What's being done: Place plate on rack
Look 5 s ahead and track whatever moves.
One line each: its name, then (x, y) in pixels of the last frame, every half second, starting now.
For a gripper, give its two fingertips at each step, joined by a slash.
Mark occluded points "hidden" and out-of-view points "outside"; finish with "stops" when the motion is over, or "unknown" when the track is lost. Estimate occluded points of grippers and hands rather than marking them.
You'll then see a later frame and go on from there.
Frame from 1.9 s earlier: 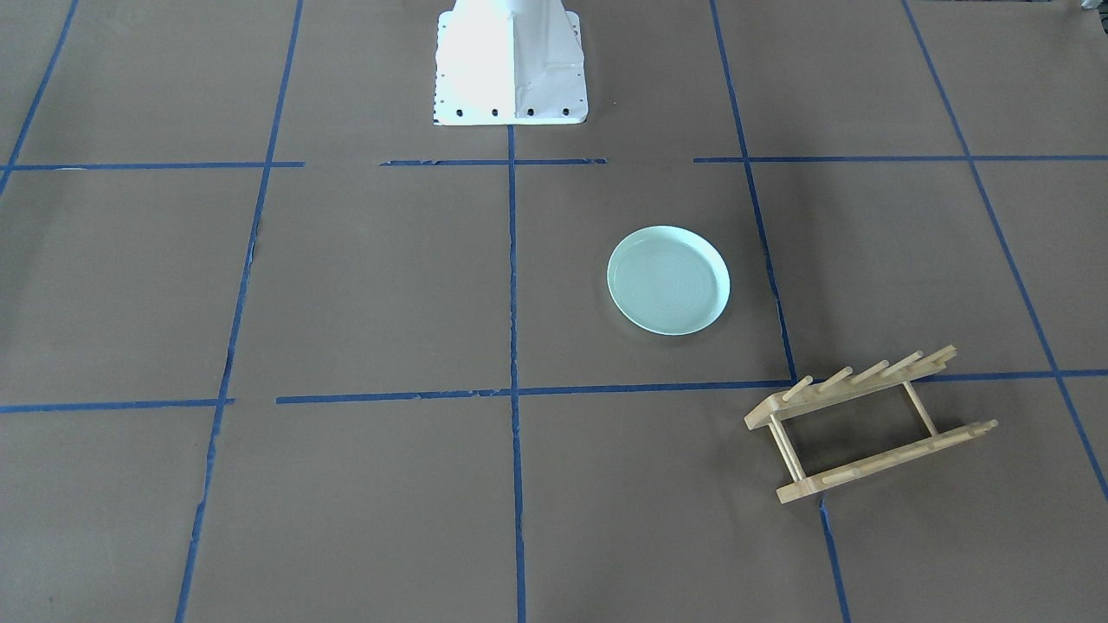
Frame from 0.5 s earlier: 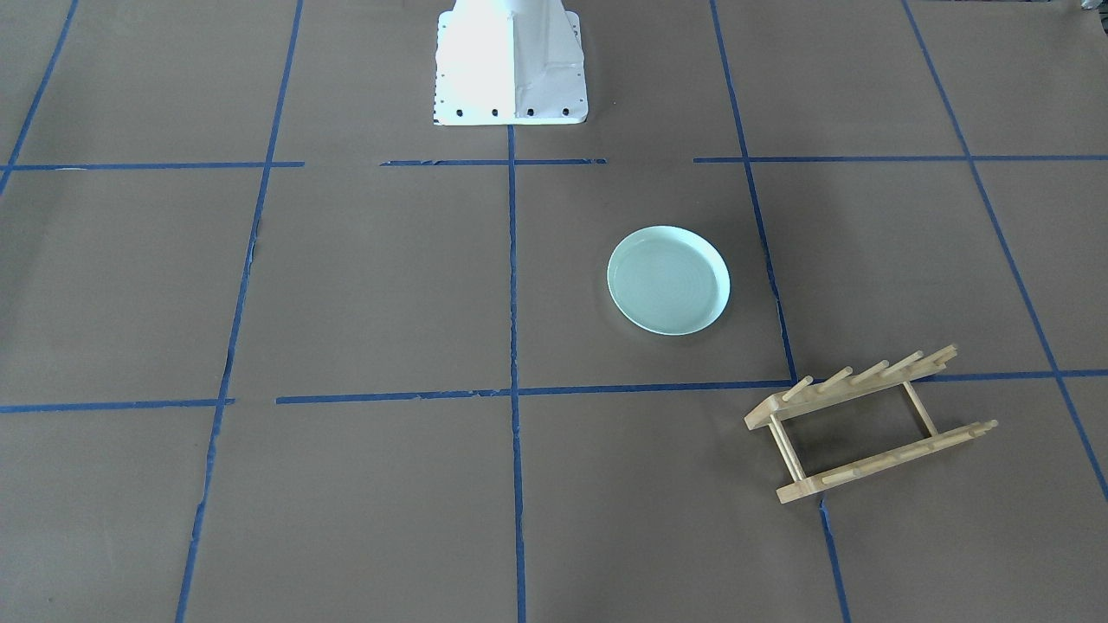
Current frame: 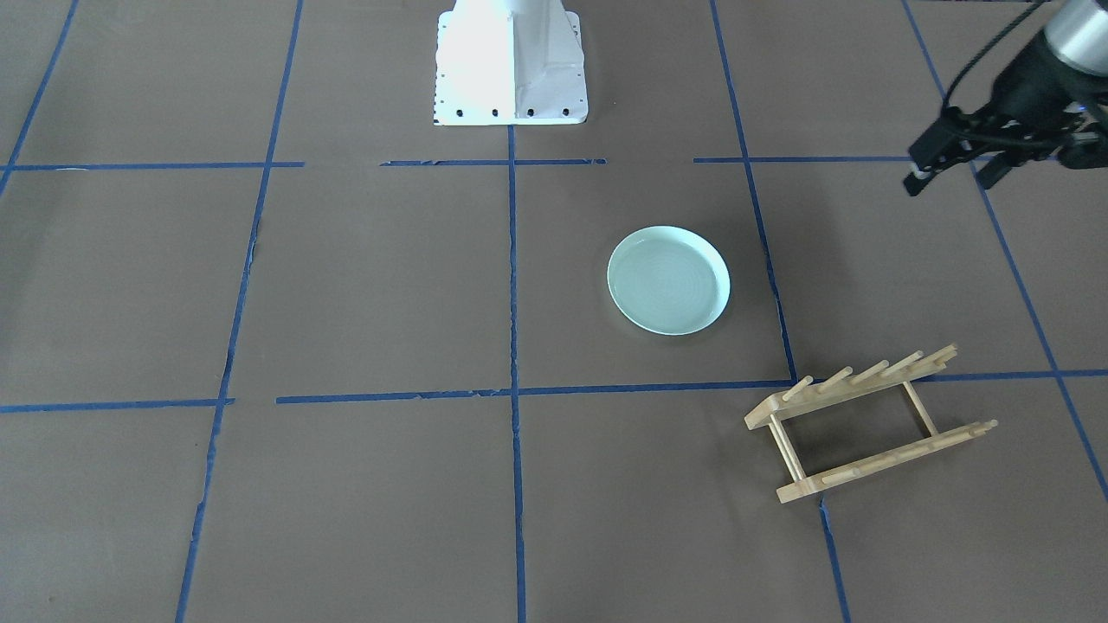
pale green plate: (668, 280) (668, 280) (668, 280) (668, 280) (668, 280) (668, 280) (669, 280) (672, 279) (679, 273) (696, 257) (712, 241)
robot's left gripper: (981, 185)/(913, 190) (785, 197)/(721, 209) (700, 222)/(639, 237) (671, 255)/(614, 271) (665, 286)/(610, 300) (655, 290)/(604, 304) (642, 295)/(609, 303) (633, 298)/(614, 302) (623, 299)/(621, 299) (635, 282)/(634, 282) (667, 246)/(666, 247)

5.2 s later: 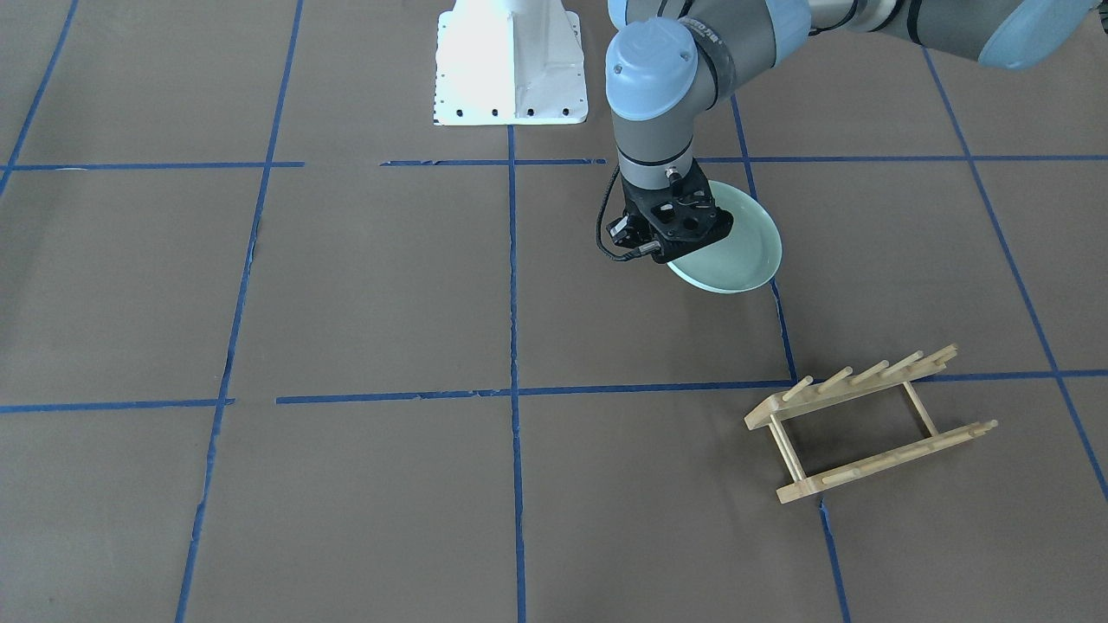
pale green plate: (718, 235) (867, 232) (972, 238) (1004, 259) (1013, 262) (995, 249) (995, 263) (995, 276) (995, 288) (997, 300) (994, 327)
robot's left gripper: (688, 238)/(686, 239) (794, 240)/(792, 241) (968, 255)/(966, 256) (1021, 267)/(1019, 267) (1014, 244)/(1014, 244) (1015, 227)/(1015, 227) (1018, 247)/(1018, 247) (1017, 260)/(1017, 259) (1033, 252)/(1034, 251) (1056, 250)/(1058, 248) (1037, 274)/(1038, 273)

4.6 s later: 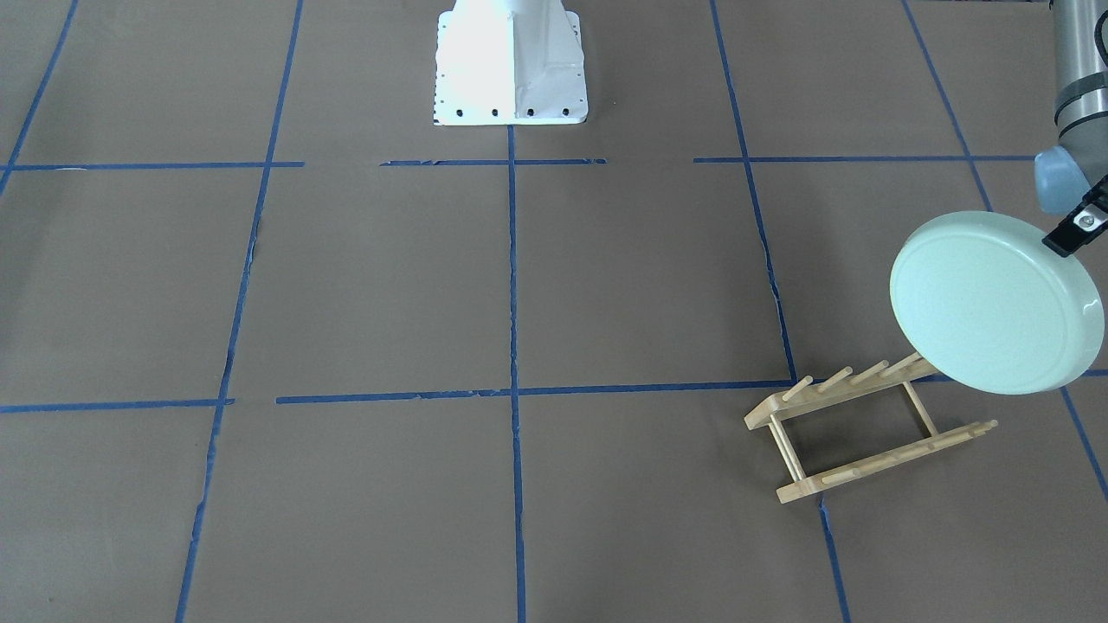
pale green plate: (997, 303) (993, 336) (986, 368) (961, 383) (937, 390) (914, 394) (892, 398) (884, 406) (878, 409) (872, 411) (864, 414)
robot's left gripper: (1050, 253)/(1051, 252) (1035, 284)/(1036, 283) (1013, 308)/(1013, 306) (983, 320)/(983, 318) (943, 329)/(943, 328) (930, 340)/(930, 339) (906, 346)/(906, 344) (896, 358)/(896, 357) (883, 363)/(883, 362) (881, 368)/(881, 367) (883, 377)/(882, 362)

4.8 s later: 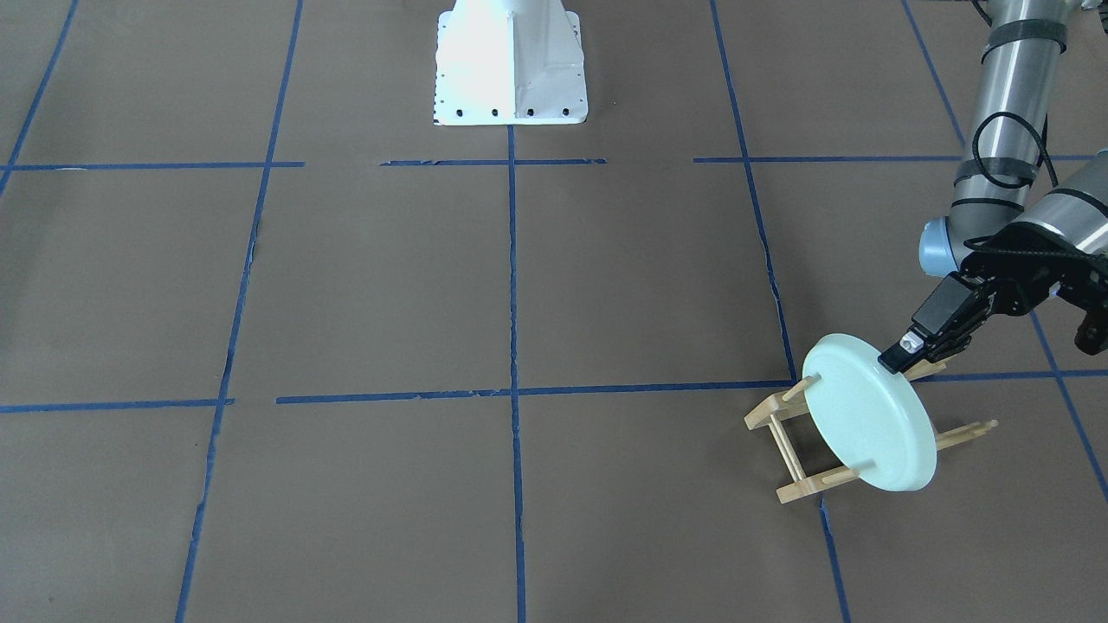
pale green plate: (869, 412) (859, 416) (848, 420) stops
robot's left gripper: (882, 371)/(881, 369) (889, 381)/(887, 349) (901, 380)/(900, 342) (964, 362)/(947, 325) (1052, 326)/(1022, 289) outside/(1088, 289) outside outside outside/(1099, 249) outside/(1100, 234) outside

